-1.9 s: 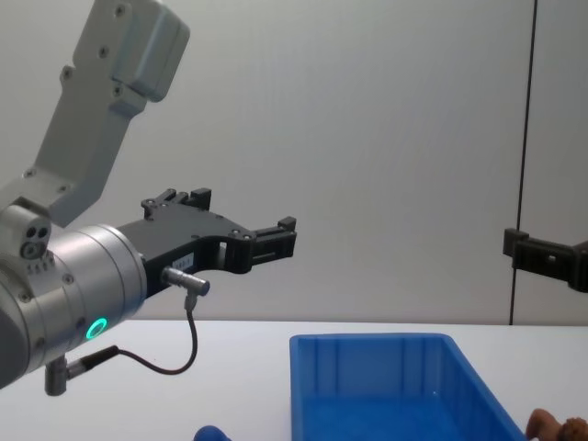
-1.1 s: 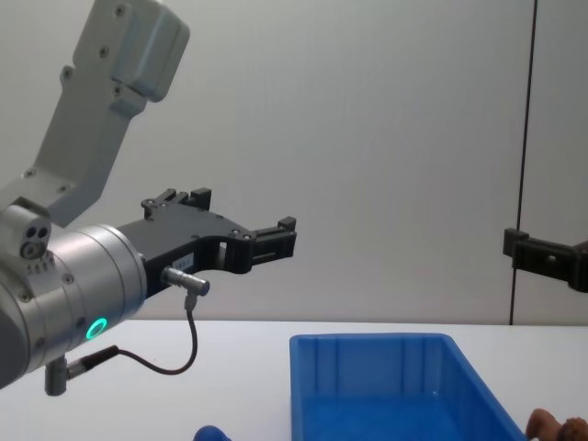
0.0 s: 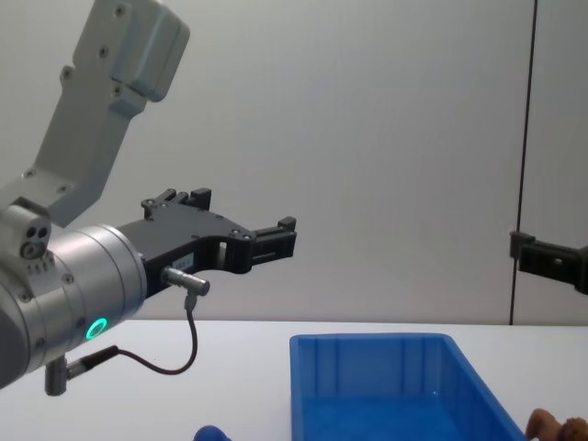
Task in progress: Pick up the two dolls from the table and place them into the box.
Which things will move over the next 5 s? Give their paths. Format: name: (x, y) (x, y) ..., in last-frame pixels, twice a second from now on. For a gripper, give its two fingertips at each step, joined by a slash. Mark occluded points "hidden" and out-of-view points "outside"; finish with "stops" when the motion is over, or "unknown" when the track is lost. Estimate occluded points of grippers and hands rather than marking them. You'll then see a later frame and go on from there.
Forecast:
tan toy animal: hidden hidden hidden hidden hidden hidden hidden hidden hidden (545, 290) (482, 383)
right gripper: (516, 243)/(586, 214) (565, 288)/(586, 258) outside outside outside outside outside outside outside (530, 297)/(563, 282) (462, 342)/(510, 323)

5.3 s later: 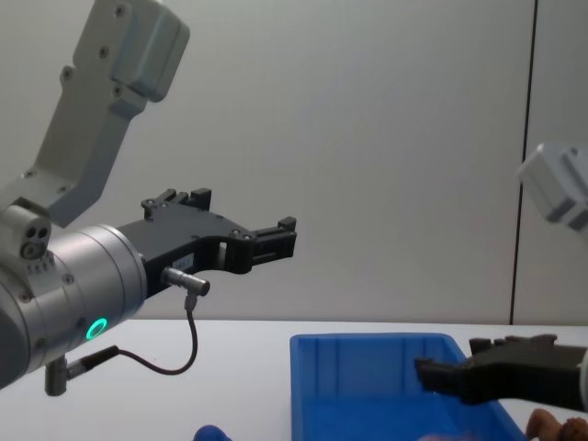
brown toy lion: (558, 429) (558, 429) (558, 429) (558, 429) (558, 429) (556, 422) (546, 378) (521, 319) (459, 356) (397, 394) (360, 416)
right gripper: (422, 369)/(478, 347) (429, 383)/(507, 354) (501, 391)/(574, 363) (535, 420)/(586, 394) (548, 439)/(584, 421) (547, 430)/(576, 418) (543, 379)/(571, 366) (522, 311)/(560, 295) (488, 326)/(539, 303) (454, 340)/(517, 310) (458, 344)/(530, 310)

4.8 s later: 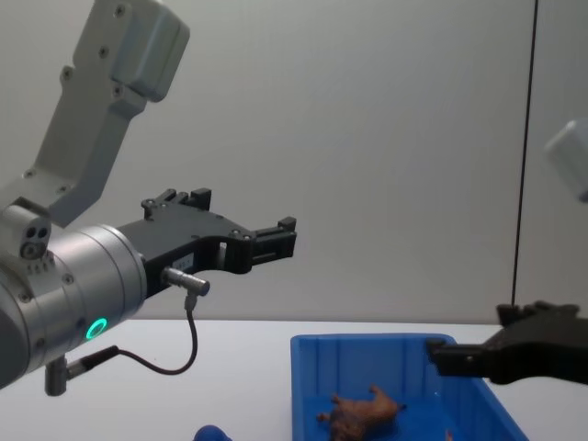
blue toy figure: (211, 435) (211, 435) (211, 435) (211, 435) (211, 435) (211, 435) (211, 435) (211, 435) (243, 386) (274, 337) (300, 299)
left gripper: (203, 198)/(288, 227) (200, 202)/(285, 232) (182, 235)/(266, 268) (158, 301)/(238, 336) (152, 356)/(223, 397) (164, 392)/(227, 433) (174, 415)/(232, 439) (191, 433)/(226, 439) (223, 382)/(256, 395) (254, 331)/(286, 348) (279, 290)/(311, 311)
right gripper: (434, 349)/(504, 314) (488, 338)/(561, 304) (510, 335)/(584, 301) (517, 334)/(586, 300) stops

